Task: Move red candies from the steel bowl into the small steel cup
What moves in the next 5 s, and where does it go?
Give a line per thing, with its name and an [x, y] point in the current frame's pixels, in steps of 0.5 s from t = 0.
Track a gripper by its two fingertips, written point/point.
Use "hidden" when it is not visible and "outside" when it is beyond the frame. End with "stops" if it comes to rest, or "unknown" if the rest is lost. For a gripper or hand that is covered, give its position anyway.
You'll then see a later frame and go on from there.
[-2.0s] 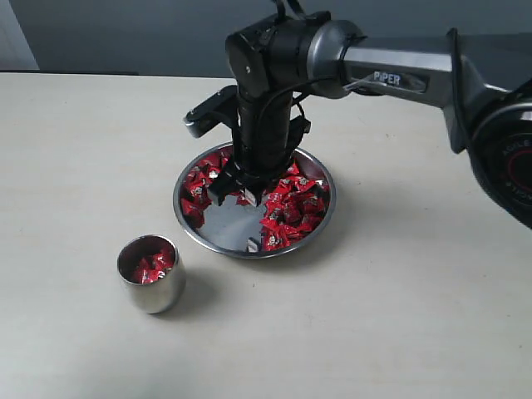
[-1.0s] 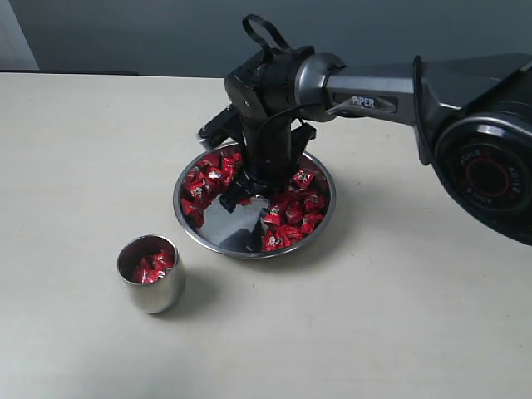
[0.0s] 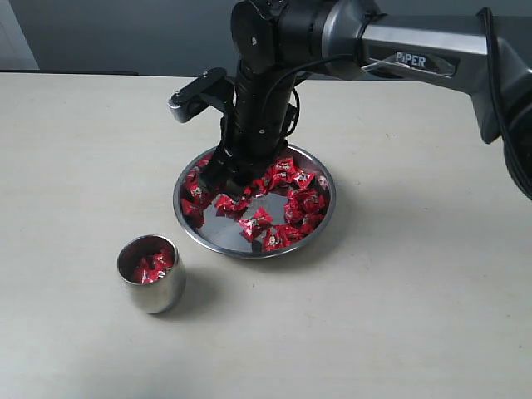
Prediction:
red wrapped candy: [255, 224] [255, 224] hidden hidden hidden [143, 269] [141, 265] stops
robot's right gripper: [225, 200]/[248, 179] [236, 226]/[259, 206] [248, 236]/[258, 227] [203, 205]/[214, 198] [128, 255]/[140, 244] [132, 271]/[153, 249] [205, 197]/[223, 177] [206, 204]/[224, 187] [218, 215]/[235, 198] [172, 181]/[185, 172] [129, 250]/[143, 236]

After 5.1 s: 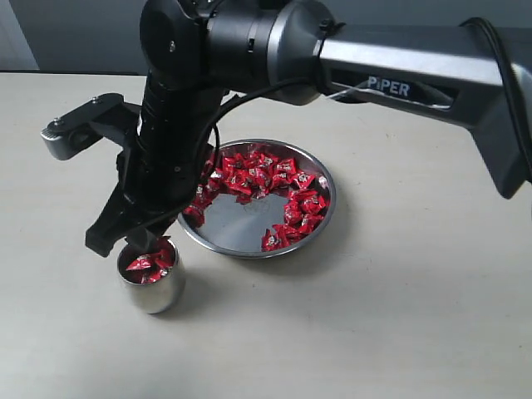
robot's right gripper: [127, 254]/[141, 240] [121, 275]/[141, 254] [207, 197]/[222, 178] [226, 177]/[246, 163] [223, 201]/[243, 187] [235, 197]/[235, 197] [227, 177]/[244, 165] [256, 198]/[274, 182] [250, 185]/[258, 179] [168, 192]/[179, 184] [132, 245]/[143, 236]

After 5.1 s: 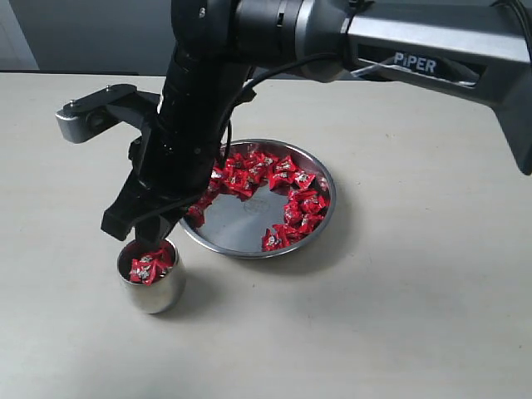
red wrapped candy: [241, 184] [241, 184] [241, 184] [241, 184] [241, 184] [241, 184] [242, 187] [240, 193] [238, 199] [234, 199] [229, 189]
robot's right gripper: [135, 249]/[145, 239] [143, 268]/[152, 259] [137, 270]/[154, 252] [188, 198]/[204, 177] [238, 195]/[253, 177] [212, 179]/[237, 164] [224, 192]/[238, 183] [231, 182]/[231, 182] [218, 179]/[234, 169] [225, 202]/[235, 195] [230, 193]/[231, 193]

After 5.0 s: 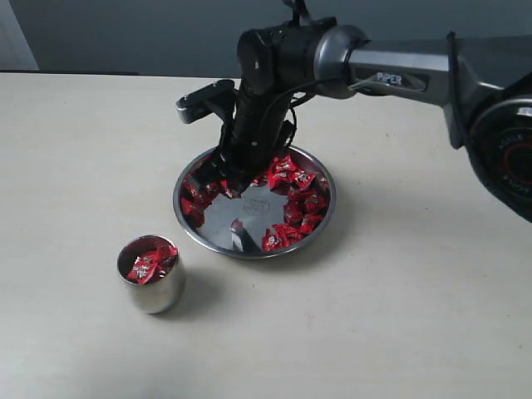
red wrapped candy: [229, 189] [186, 207] [142, 225] [138, 235] [133, 245] stops
red wrapped candy: [280, 179] [280, 179] [280, 179] [280, 179] [280, 179] [280, 179] hidden hidden [276, 181] [258, 174] [203, 179]
robot's right gripper: [230, 193]/[231, 193] [151, 206]/[152, 205] [140, 230]/[141, 229] [135, 253]/[136, 252] [128, 261]/[146, 245] [205, 190]/[221, 173] [255, 190]/[270, 178] [267, 192]/[289, 173] [277, 188]/[287, 179] [282, 190]/[282, 190] [207, 177]/[207, 177]

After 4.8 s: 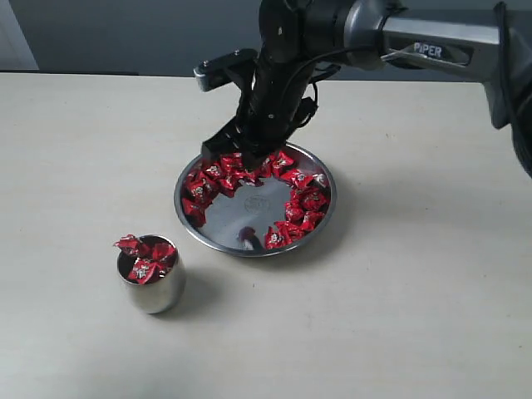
red wrapped candy: [234, 160] [157, 208] [144, 231] [139, 252] stops
red wrapped candy: [252, 173] [252, 173] [252, 173] [252, 173] [252, 173] [252, 173] [252, 173] [252, 173] [252, 173] hidden [242, 179]
robot's right gripper: [248, 169]/[249, 169] [165, 218]/[165, 218] [148, 250]/[149, 250] [148, 264]/[148, 264] [139, 272]/[157, 256] [139, 256]/[159, 237] [152, 199]/[157, 194] [197, 133]/[197, 133] [225, 174]/[251, 162] [239, 178]/[261, 169] [251, 176]/[259, 173]

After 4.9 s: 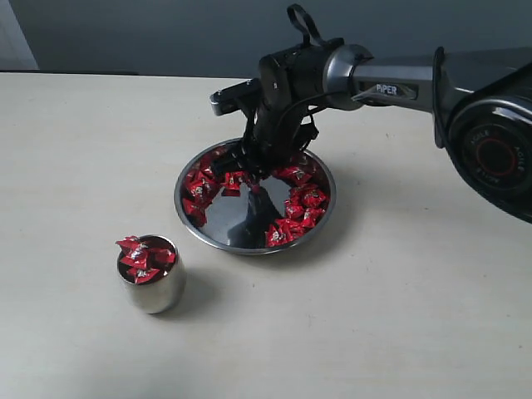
red wrapped candy: [250, 176] [185, 196] [149, 219] [126, 242] [120, 253] [133, 260] hidden hidden [145, 257] stops
robot's right gripper: [251, 181]/[259, 177] [194, 187]/[195, 186] [156, 225]/[157, 225] [126, 244]/[127, 244] [119, 257]/[120, 256] [130, 271]/[131, 271] [134, 277]/[135, 276] [126, 277]/[144, 260] [140, 160]/[140, 159] [201, 121]/[201, 121] [357, 169]/[358, 169]

